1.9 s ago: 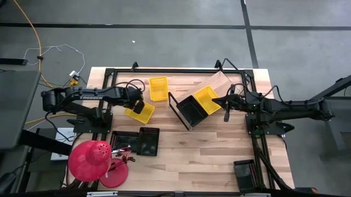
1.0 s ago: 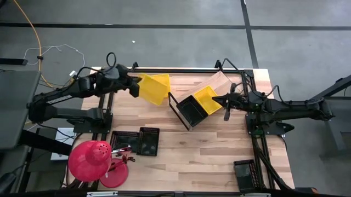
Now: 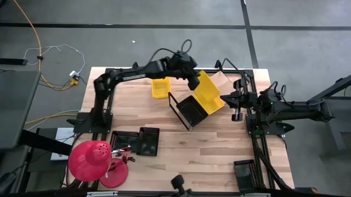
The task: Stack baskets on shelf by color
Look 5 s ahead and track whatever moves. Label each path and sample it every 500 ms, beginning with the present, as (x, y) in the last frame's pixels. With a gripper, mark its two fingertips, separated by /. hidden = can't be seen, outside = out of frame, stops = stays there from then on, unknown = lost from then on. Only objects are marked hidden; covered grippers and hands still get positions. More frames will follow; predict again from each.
yellow plastic basket: (204, 86) (208, 97) (211, 101) (211, 102) (211, 103) (211, 103) (211, 103) (211, 103) (211, 102) (209, 101) (208, 100)
robot's left gripper: (199, 74)/(199, 74) (205, 82)/(205, 82) (206, 87)/(206, 87) (206, 87)/(206, 88) (200, 79)/(203, 83) (191, 83)/(192, 89) (174, 94)/(175, 98) (169, 93)/(169, 93) (168, 99)/(168, 99) (168, 97)/(168, 97) (167, 93)/(167, 93)
robot's right gripper: (221, 96)/(221, 96) (220, 97)/(220, 97) (220, 97)/(220, 97) (220, 97)/(220, 97) (219, 93)/(219, 93) (213, 102)/(213, 102) (220, 109)/(220, 109) (222, 119)/(222, 119) (219, 116)/(219, 116) (216, 112)/(216, 112) (216, 111)/(216, 111)

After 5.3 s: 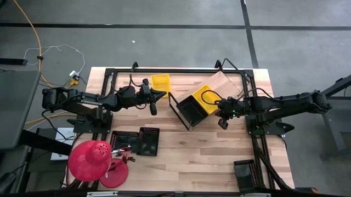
yellow plastic basket: (161, 86) (161, 86) (161, 86) (161, 86) (161, 86) (162, 83) (171, 74) (179, 67) (189, 65) (196, 69) (198, 74)
robot's left gripper: (167, 93)/(167, 93) (161, 78)/(163, 80) (160, 72)/(165, 77) (159, 72)/(164, 77) (156, 70)/(161, 75) (156, 74)/(158, 76) (159, 67)/(159, 67) (168, 59)/(168, 59) (175, 58)/(175, 58) (183, 64)/(183, 64) (185, 69)/(185, 69)
robot's right gripper: (215, 115)/(215, 115) (214, 109)/(214, 109) (215, 108)/(215, 108) (214, 108)/(214, 108) (214, 108)/(214, 108) (214, 108)/(214, 108) (210, 106)/(210, 106) (209, 99)/(209, 99) (211, 83)/(211, 83) (209, 79)/(215, 76) (205, 80)/(210, 78)

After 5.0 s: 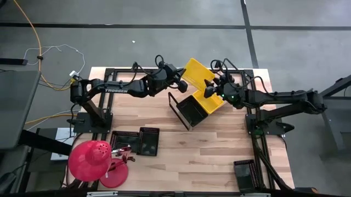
yellow plastic basket: (198, 74) (199, 76) (204, 83) (210, 91) (213, 97) (213, 95) (210, 96) stops
robot's left gripper: (185, 69)/(185, 69) (187, 72)/(188, 72) (191, 69)/(194, 75) (185, 87)/(187, 95) (174, 94)/(176, 101) stops
robot's right gripper: (205, 80)/(210, 78) (210, 81)/(210, 81) (220, 80)/(220, 80) (223, 93)/(223, 93) (228, 96)/(228, 96) (226, 94)/(226, 94) (223, 97)/(223, 97) (220, 99)/(220, 99) (221, 98)/(224, 99) (218, 97)/(224, 96) (224, 100)/(230, 96)

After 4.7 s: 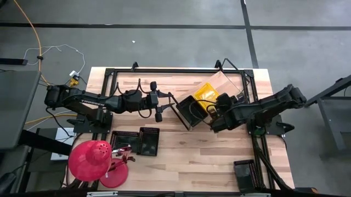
robot's left gripper: (174, 96)/(175, 103) (174, 96)/(175, 103) (174, 95)/(175, 102) (174, 95)/(175, 101) (167, 88)/(169, 94) (167, 88)/(168, 95) (167, 88)/(168, 94) (167, 88)/(168, 95) (167, 88)/(168, 95) (167, 88)/(168, 95) (163, 92)/(164, 99)
robot's right gripper: (219, 100)/(226, 97) (226, 100)/(231, 96) (221, 101)/(225, 95) (223, 97)/(227, 91) (224, 91)/(229, 87) (220, 91)/(224, 86) (215, 91)/(218, 86) (214, 89)/(214, 88) stops

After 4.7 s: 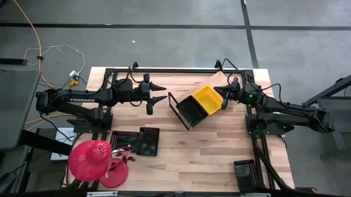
black plastic basket: (247, 176) (247, 176) (247, 176) (247, 176) (247, 176) (248, 176) (248, 175) (230, 153) (221, 121) (223, 87) (226, 89)
robot's left gripper: (167, 89)/(167, 96) (163, 93)/(163, 100) stops
robot's right gripper: (214, 88)/(214, 88) (212, 89)/(212, 89) (212, 101)/(212, 99) (231, 139)/(231, 135) (243, 164)/(243, 159) (243, 166)/(243, 160) (241, 161)/(241, 156) (232, 150)/(232, 150) (237, 84)/(237, 84) (236, 89)/(236, 89) (238, 93)/(238, 93)

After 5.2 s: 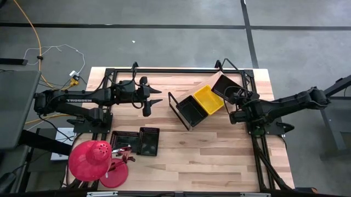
robot's left gripper: (162, 93)/(163, 99) (162, 93)/(163, 99) (162, 93)/(163, 99) (162, 93)/(162, 99) (162, 92)/(163, 98) (163, 96)/(163, 103) (164, 96)/(164, 102) (155, 118)/(154, 124) (153, 124)/(152, 130) (151, 128)/(150, 132) (152, 126)/(152, 126)
robot's right gripper: (237, 95)/(237, 95) (237, 96)/(237, 96) (235, 95)/(237, 97) (235, 95)/(239, 97) (233, 84)/(239, 83) (208, 103)/(210, 98) (206, 105)/(207, 99) (206, 104)/(207, 98) (206, 104)/(207, 98) (207, 103)/(208, 97) (209, 101)/(210, 95)

